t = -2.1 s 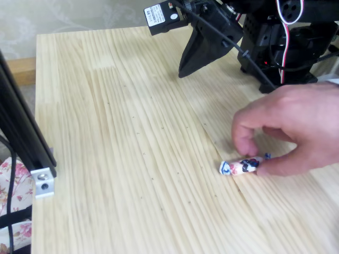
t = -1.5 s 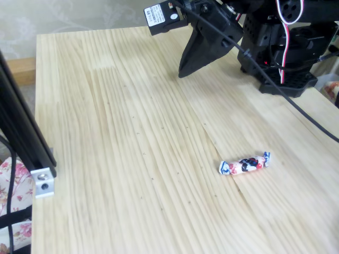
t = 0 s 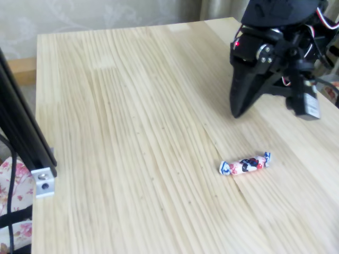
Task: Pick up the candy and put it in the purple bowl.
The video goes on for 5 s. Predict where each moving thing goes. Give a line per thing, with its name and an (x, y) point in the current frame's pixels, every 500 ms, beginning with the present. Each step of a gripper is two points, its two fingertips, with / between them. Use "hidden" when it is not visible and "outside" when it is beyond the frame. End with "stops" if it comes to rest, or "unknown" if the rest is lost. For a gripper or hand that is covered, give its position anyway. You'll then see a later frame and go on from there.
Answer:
black robot gripper: (237, 117)/(234, 116) (215, 101)/(213, 99) (193, 85)/(191, 83) (180, 75)/(179, 72) stops

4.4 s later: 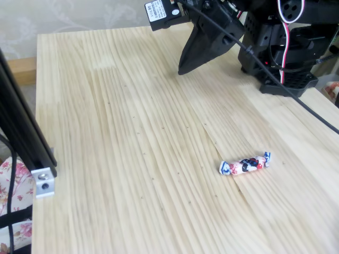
black robot gripper: (180, 75)/(179, 72) (180, 75)/(179, 73) (180, 75)/(179, 73) (189, 68)/(187, 66) (197, 60)/(195, 58) (222, 71)/(220, 69) (252, 86)/(249, 83) (265, 104)/(263, 100) (267, 122)/(266, 119) (270, 140)/(269, 137) (268, 154)/(267, 143)

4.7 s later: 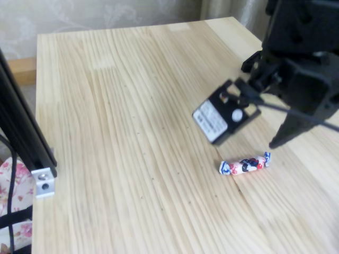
white wrapped candy: (245, 165) (245, 165) (245, 165) (245, 165) (245, 165) (245, 165) (247, 168) (249, 171) (251, 174) (249, 167) (248, 161)
black robot gripper: (271, 148)/(270, 144) (266, 158)/(265, 142) (260, 168)/(260, 140) (257, 178)/(257, 139) (267, 187)/(259, 143) (276, 197)/(261, 147) (274, 196)/(260, 151) (269, 193)/(258, 156) (264, 190)/(256, 160) (262, 180)/(255, 156) (259, 170)/(253, 152)

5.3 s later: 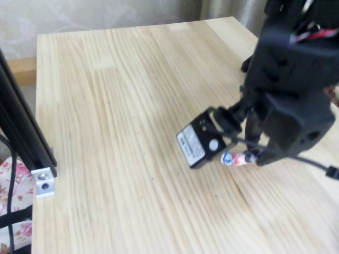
white wrapped candy: (247, 157) (278, 139) hidden hidden hidden hidden hidden hidden hidden hidden hidden
black robot gripper: (258, 164)/(252, 149) (296, 147)/(279, 130) outside outside outside outside (273, 108)/(269, 105) (247, 95)/(244, 91) (204, 72)/(202, 69) (180, 65)/(179, 63) (185, 79)/(184, 77)

